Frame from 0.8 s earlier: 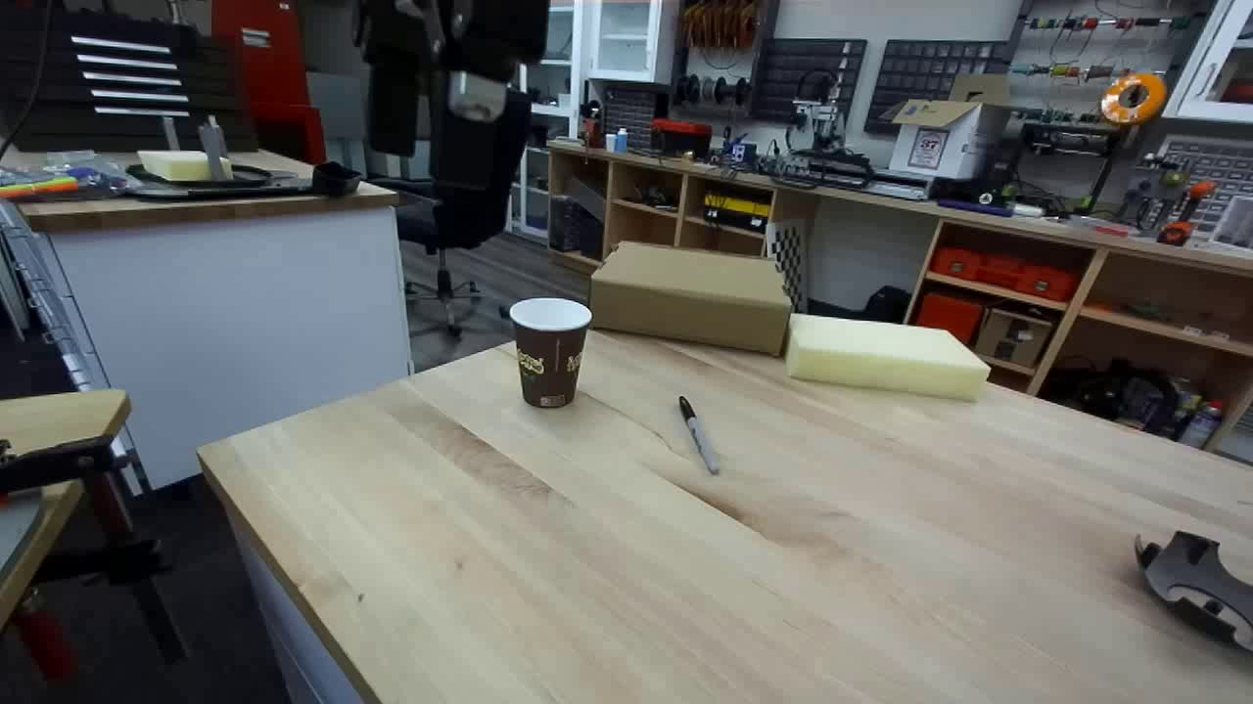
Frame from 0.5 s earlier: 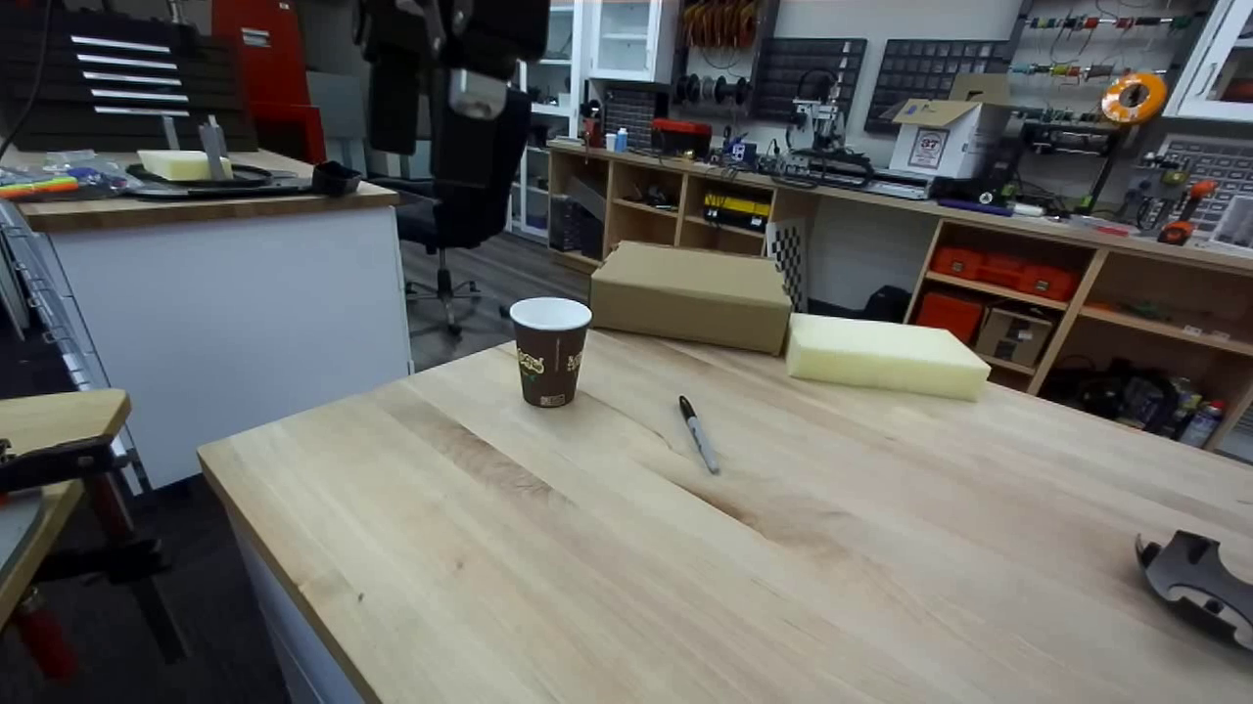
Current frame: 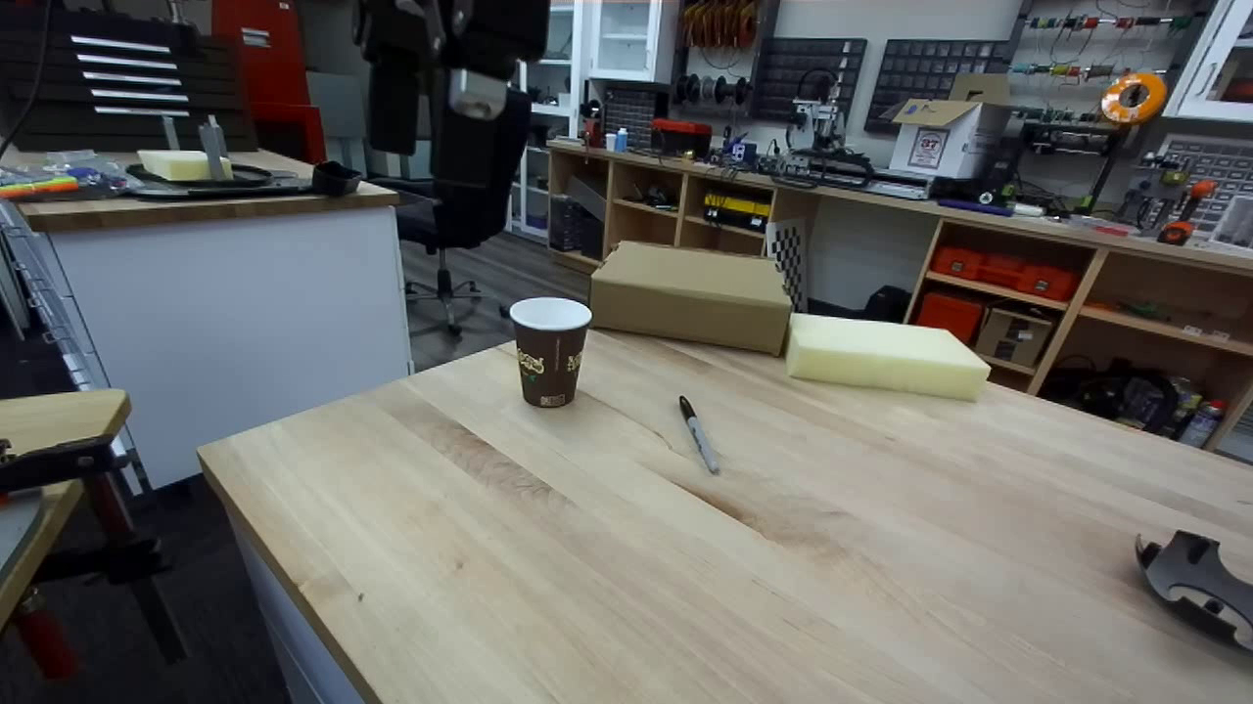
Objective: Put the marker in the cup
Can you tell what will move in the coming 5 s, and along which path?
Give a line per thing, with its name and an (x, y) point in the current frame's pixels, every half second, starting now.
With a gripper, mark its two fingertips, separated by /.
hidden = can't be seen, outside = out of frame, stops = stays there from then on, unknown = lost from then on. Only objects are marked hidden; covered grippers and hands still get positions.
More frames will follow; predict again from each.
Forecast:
gripper: (464, 178)/(399, 153) (464, 178)/(399, 153) (622, 109)/(491, 130) (915, 134)/(760, 163) (852, 256)/(743, 246) (768, 340)/(676, 315) (760, 356)/(673, 336) (768, 364)/(684, 350) (781, 384)/(697, 377) (746, 445)/(666, 432) (738, 461)/(687, 454)

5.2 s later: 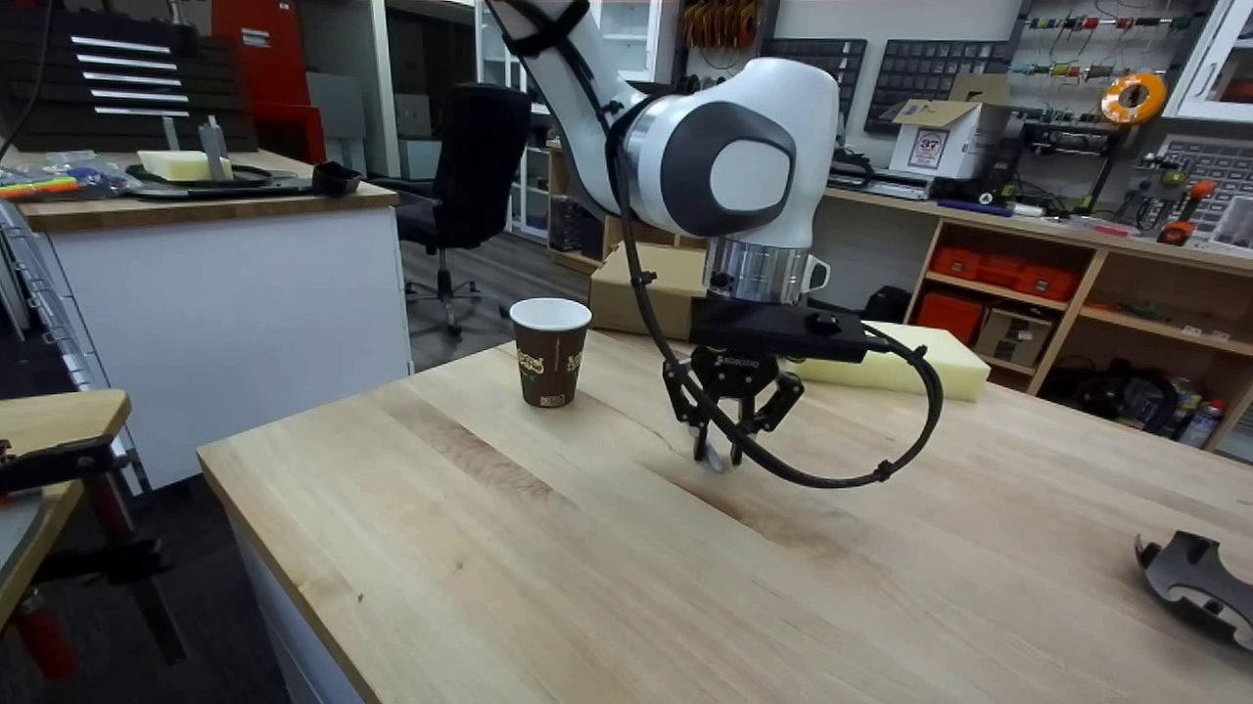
grey marker with black cap: (705, 434) (721, 426) (723, 394) (721, 355) (718, 317) (676, 294) (619, 297) (591, 289) (563, 282) (548, 280) (543, 274)
gripper: (735, 460)/(699, 456) (728, 453)/(718, 452) (747, 408)/(736, 408) (745, 368)/(734, 368) (728, 331)/(716, 331) (682, 303)/(671, 303) (624, 309)/(613, 309) (593, 291)/(581, 290) (565, 283)/(553, 282) (549, 283)/(537, 282) (546, 273)/(533, 272)

